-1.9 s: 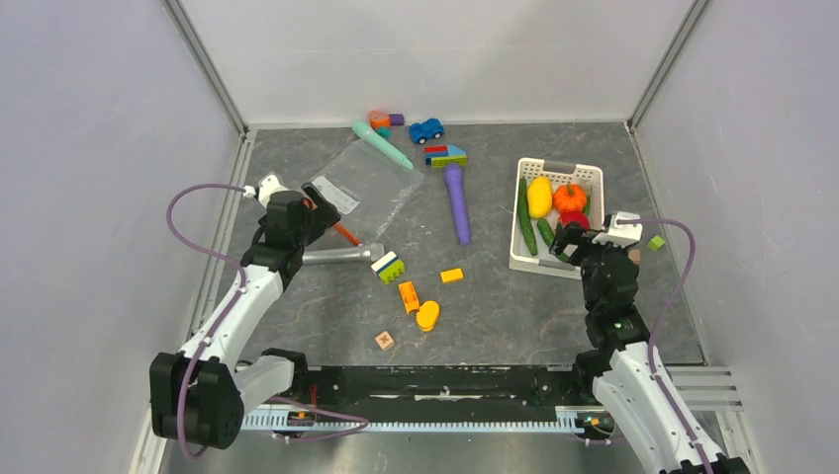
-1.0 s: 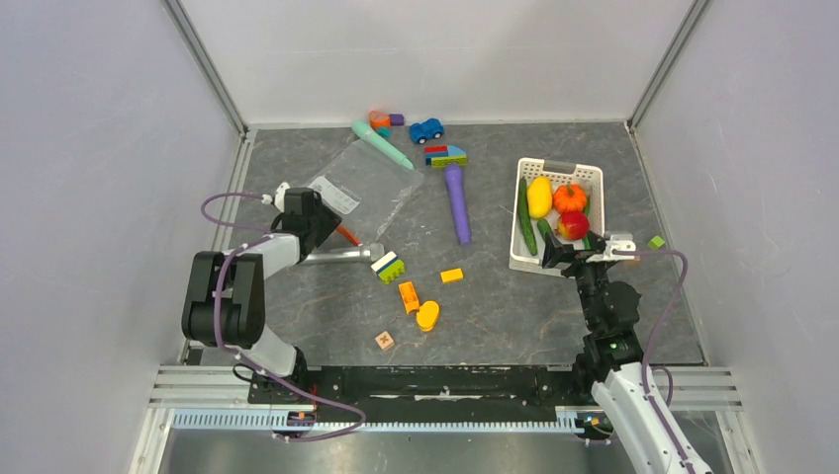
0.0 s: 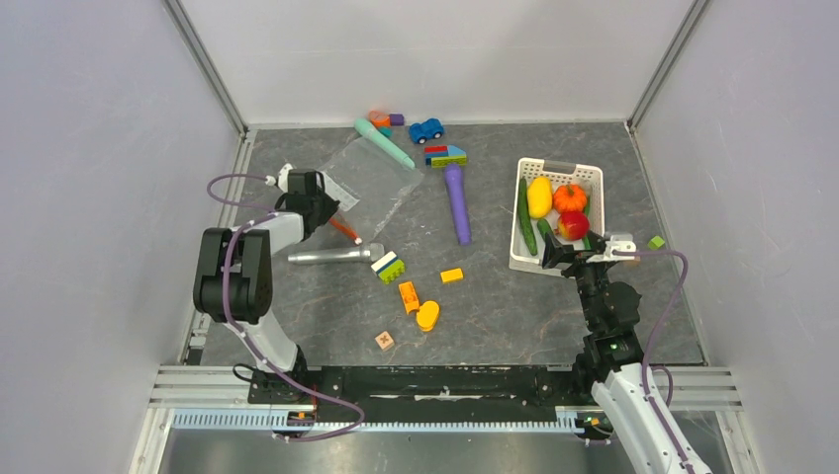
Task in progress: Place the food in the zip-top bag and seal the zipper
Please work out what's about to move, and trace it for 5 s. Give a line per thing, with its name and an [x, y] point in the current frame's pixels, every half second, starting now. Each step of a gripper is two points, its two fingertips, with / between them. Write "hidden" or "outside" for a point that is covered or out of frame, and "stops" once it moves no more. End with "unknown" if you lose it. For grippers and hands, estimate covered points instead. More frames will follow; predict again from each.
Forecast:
clear zip-top bag with orange zipper: [366, 187] [312, 174] [321, 201] [377, 197] [390, 201] [399, 204] [402, 213] [401, 222] [397, 232] [400, 235] [394, 212]
mint green toy microphone: [384, 143] [383, 144] [380, 145] [375, 150] [361, 162] [348, 174] [337, 190] [327, 206] [323, 218] stops
robot's left gripper: [335, 205]/[335, 205] [291, 164]/[291, 164] [346, 194]/[346, 194] [402, 211]/[402, 211] [416, 215]/[416, 215] [420, 221]/[420, 221] [409, 233]/[442, 228] [394, 226]/[429, 229] [370, 225]/[408, 228] [390, 223]/[397, 224] [379, 211]/[379, 211]
robot's right gripper: [546, 232]/[584, 230] [504, 246]/[534, 228] [445, 253]/[469, 228] [436, 231]/[466, 216] [422, 188]/[454, 182] [414, 188]/[439, 185] [426, 189]/[426, 189] [425, 202]/[425, 202] [416, 216]/[416, 216] [418, 220]/[418, 220] [424, 214]/[442, 203]

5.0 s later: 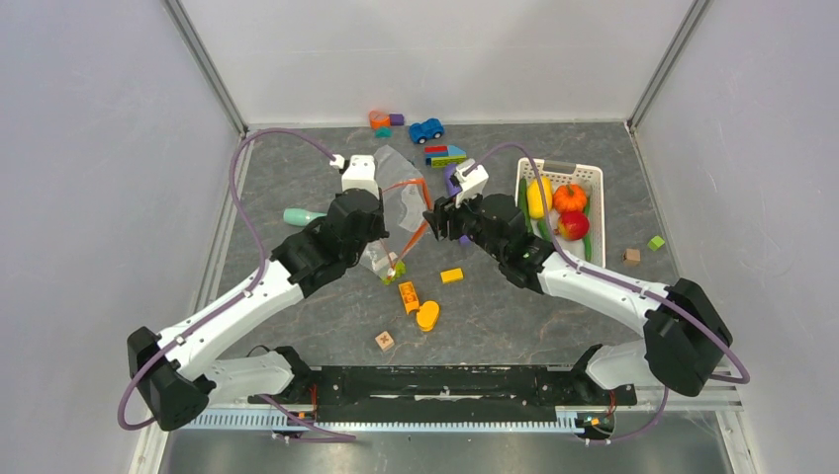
clear zip-top bag with orange zipper: [393, 210] [388, 233] [388, 235] [390, 240] [383, 241] [375, 246] stops
robot's left gripper: [379, 209]/[379, 209] [386, 223]/[386, 223] [360, 223]/[360, 223] [368, 234]/[368, 234] [377, 229]/[377, 229] [376, 238]/[376, 238] [383, 244]/[383, 244] stops
robot's right gripper: [425, 212]/[444, 200] [413, 207]/[436, 198] [432, 210]/[436, 209] [429, 206]/[436, 203] [427, 223]/[453, 203] [507, 220]/[545, 219] [553, 230]/[591, 237] [557, 216]/[591, 230] [561, 214]/[593, 230] stops

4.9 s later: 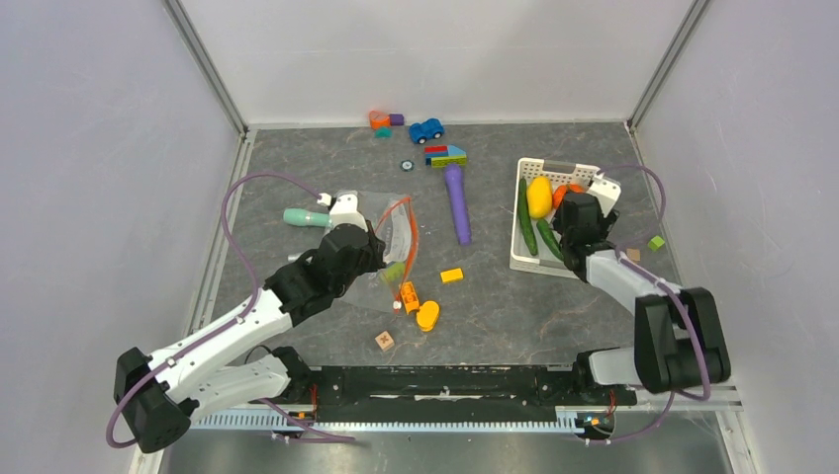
red apple: hidden [520, 203] [428, 248] [406, 235] [399, 222] [358, 280] stops
robot's right gripper: [566, 216]/[593, 228] [510, 207]/[534, 202] [427, 263]/[434, 237] [401, 246]/[415, 224] [393, 232]/[414, 214] [391, 233]/[418, 209] [425, 224]/[455, 201] [496, 204]/[533, 202] [522, 197]/[558, 201] [524, 192]/[558, 198] [522, 187]/[556, 192]

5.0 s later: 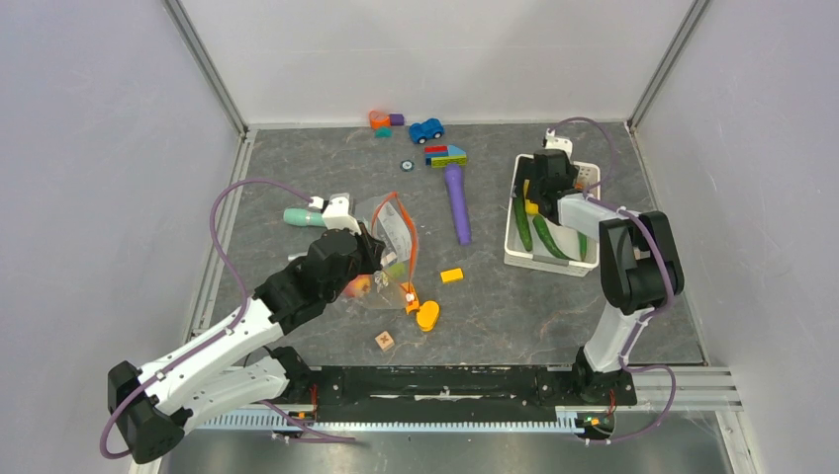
yellow mango: [534, 196] [534, 193] hidden hidden [448, 217] [406, 234] [394, 219] [380, 278] stops
robot's right gripper: [522, 188]/[555, 193] [521, 189]/[553, 194] [528, 190]/[549, 194] [531, 192]/[553, 193] [442, 252]/[448, 234] [409, 253]/[418, 237] [399, 237]/[411, 225] [392, 234]/[415, 217] [413, 225]/[440, 204] [498, 193]/[536, 184] [538, 187]/[574, 181]

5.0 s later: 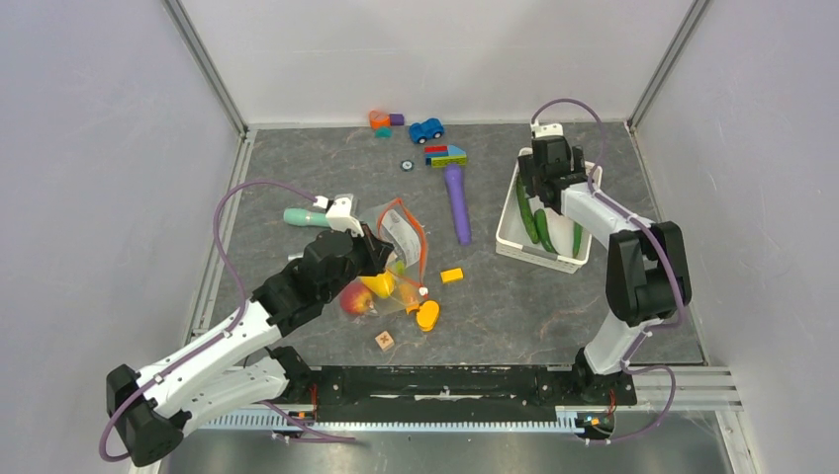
small orange pumpkin: hidden [565, 198] [564, 196] [561, 191] [472, 225] [418, 245] [408, 247] [400, 242] [393, 268] [380, 289] [381, 287]
robot's right gripper: [540, 186]/[576, 180] [552, 194]/[587, 190] [552, 194]/[581, 191] [547, 188]/[578, 188] [459, 223]/[476, 202] [414, 267]/[416, 238] [404, 257]/[412, 233] [394, 250]/[406, 228] [389, 244]/[409, 226] [401, 234]/[423, 212] [488, 196]/[524, 190]

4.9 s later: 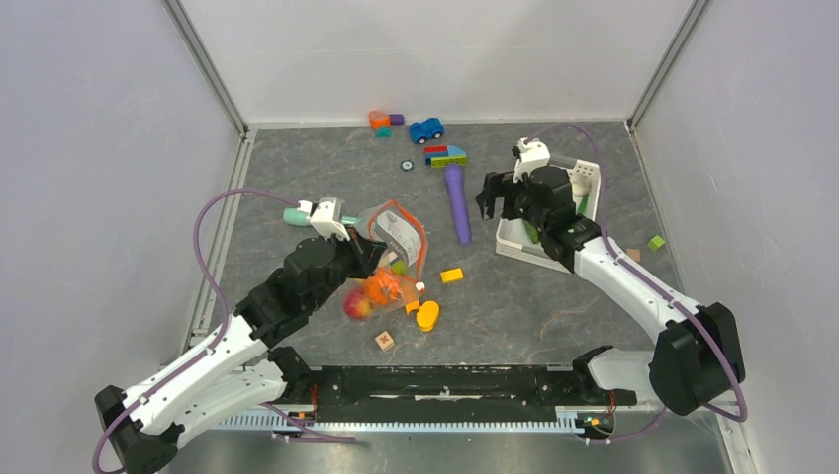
short green cucumber: hidden hidden [546, 232] [549, 233] [548, 207] [476, 206] [420, 224] [399, 237] [392, 243] stops
robot's right gripper: [478, 197]/[512, 190] [534, 217]/[570, 216] [540, 225]/[566, 225] [545, 229]/[554, 229] [547, 193]/[554, 194] [467, 199]/[470, 193] [411, 227]/[412, 221] [392, 238]/[394, 234] [384, 247]/[394, 240] [378, 247]/[403, 230] [429, 205]/[461, 192]

